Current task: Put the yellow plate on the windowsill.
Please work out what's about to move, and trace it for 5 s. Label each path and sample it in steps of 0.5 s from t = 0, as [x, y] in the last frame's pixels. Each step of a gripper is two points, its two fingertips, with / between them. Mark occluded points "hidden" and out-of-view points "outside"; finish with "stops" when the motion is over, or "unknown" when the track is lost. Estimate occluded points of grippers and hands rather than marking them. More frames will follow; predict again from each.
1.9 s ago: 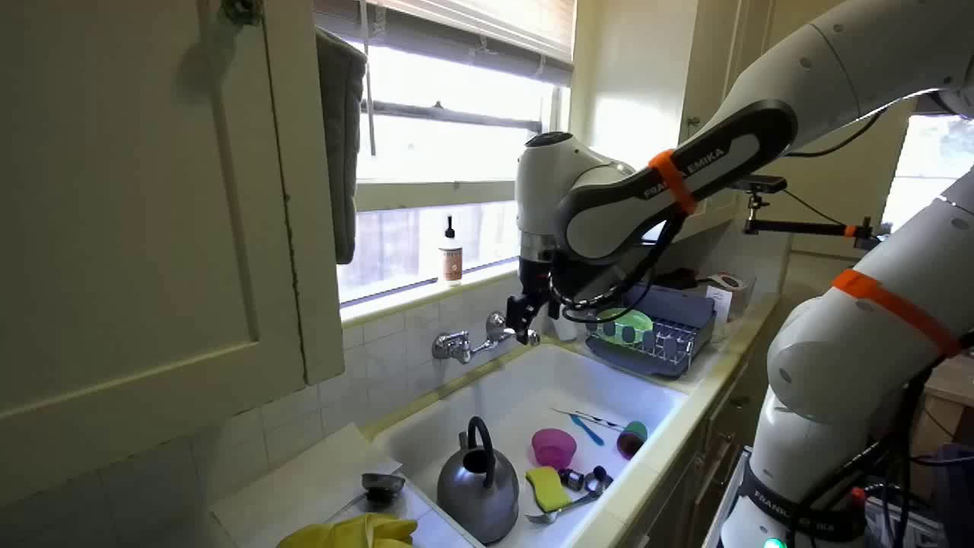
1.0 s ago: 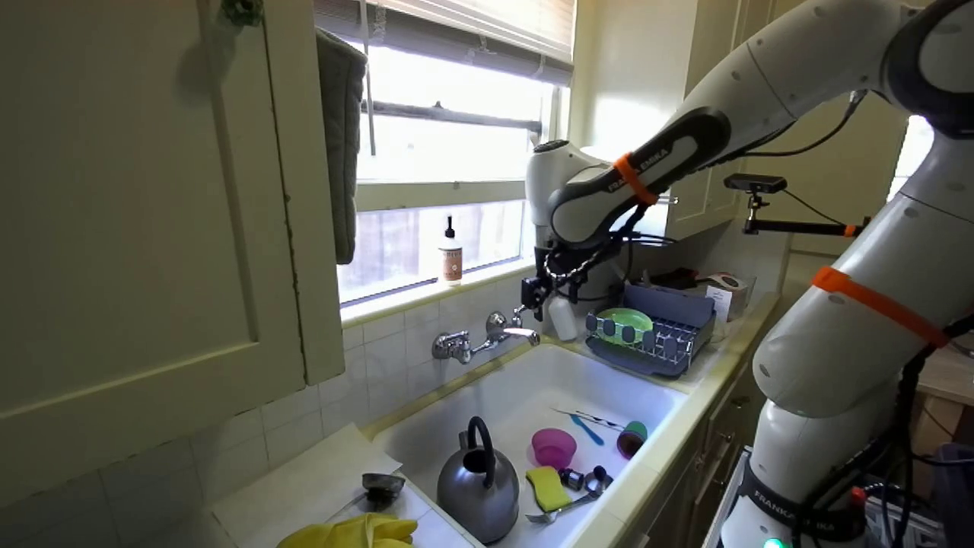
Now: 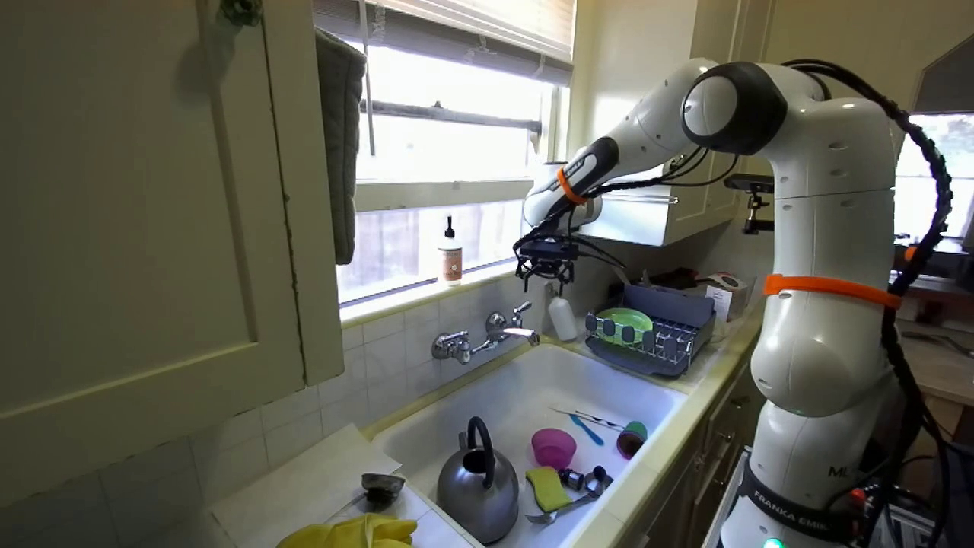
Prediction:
gripper: [560, 294]/[528, 291] [587, 287]/[557, 281] [622, 291]/[593, 283] [653, 305]/[625, 296] [652, 305]/[624, 296] [659, 310]/[632, 301] [657, 320]/[629, 311] [658, 327]/[631, 318] [659, 333]/[631, 325] [654, 338]/[630, 331] [649, 337]/[640, 334]

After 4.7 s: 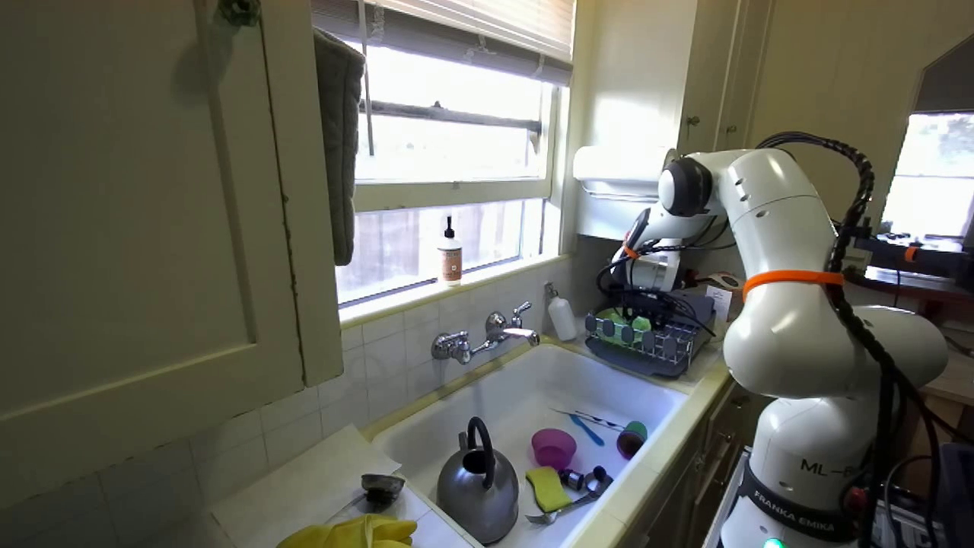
yellow-green plate: [624, 326] [624, 324] [624, 321] [624, 313] [621, 304] [618, 299] [606, 284] [596, 280] [575, 272] [552, 265] [536, 262]
gripper: [650, 337]/[631, 331] [648, 337]/[645, 336] [646, 336]/[646, 336] [648, 320]/[648, 320] [644, 304]/[644, 304] [638, 296]/[638, 296] [631, 291]/[631, 291] [621, 290]/[621, 290] [598, 284]/[598, 284] [565, 276]/[565, 276] [561, 273]/[561, 273]

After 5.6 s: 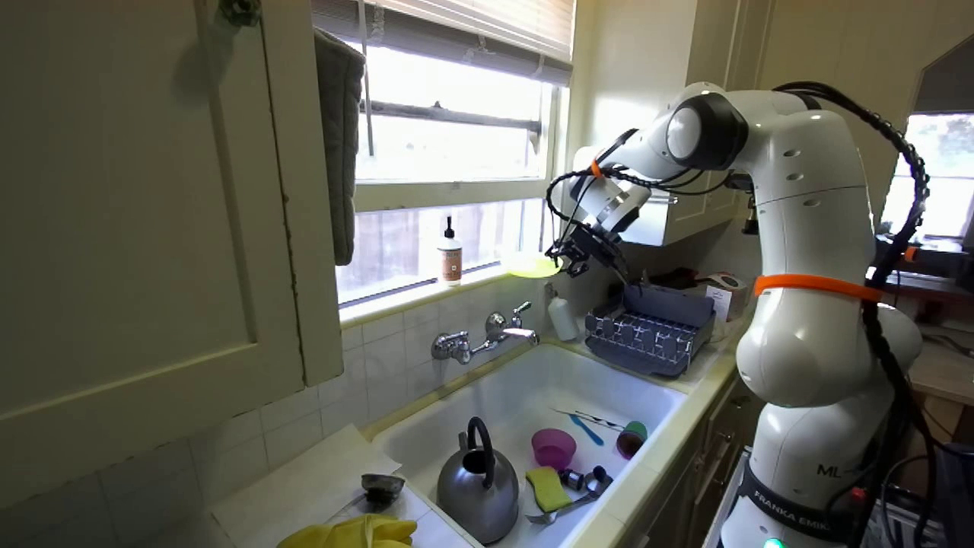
yellow-green plate: [530, 265] [522, 265] [515, 265] [508, 265] [503, 266] [498, 265] stops
gripper: [554, 275]/[554, 275] [543, 274]/[543, 274] [538, 272]/[538, 272] [532, 272]/[532, 272] [527, 274]/[527, 274] [523, 271]/[523, 271] [519, 274]/[519, 274] [518, 274]/[518, 274] [519, 273]/[514, 270] [526, 275]/[508, 264] [530, 276]/[508, 262]

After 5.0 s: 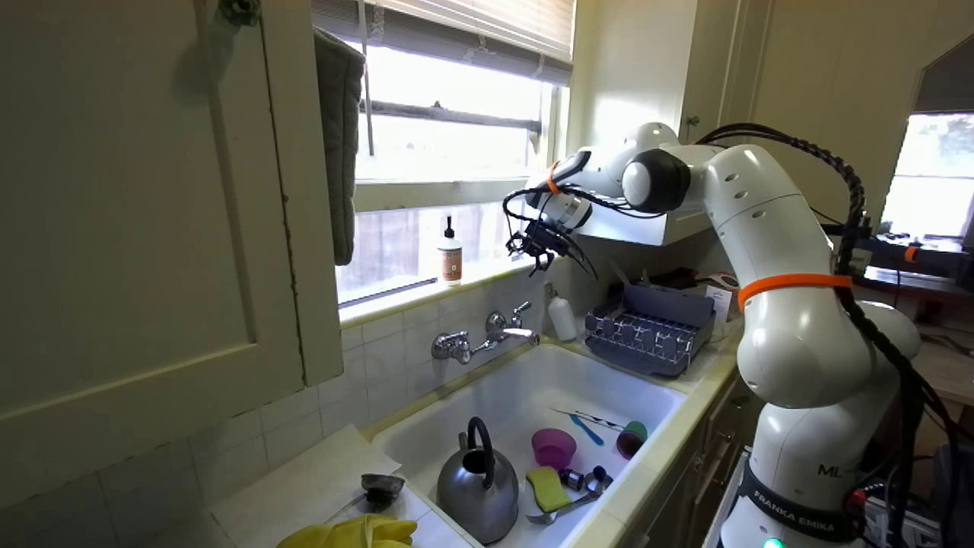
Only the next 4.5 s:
gripper: [530, 276]/[508, 262] [528, 274]/[515, 267] [527, 272]/[517, 266] [530, 271]/[521, 266] [534, 271]/[524, 266] [538, 272]/[522, 263] [542, 268]/[519, 256] [543, 262]/[521, 250] [549, 248]/[529, 238] [554, 239]/[536, 233]

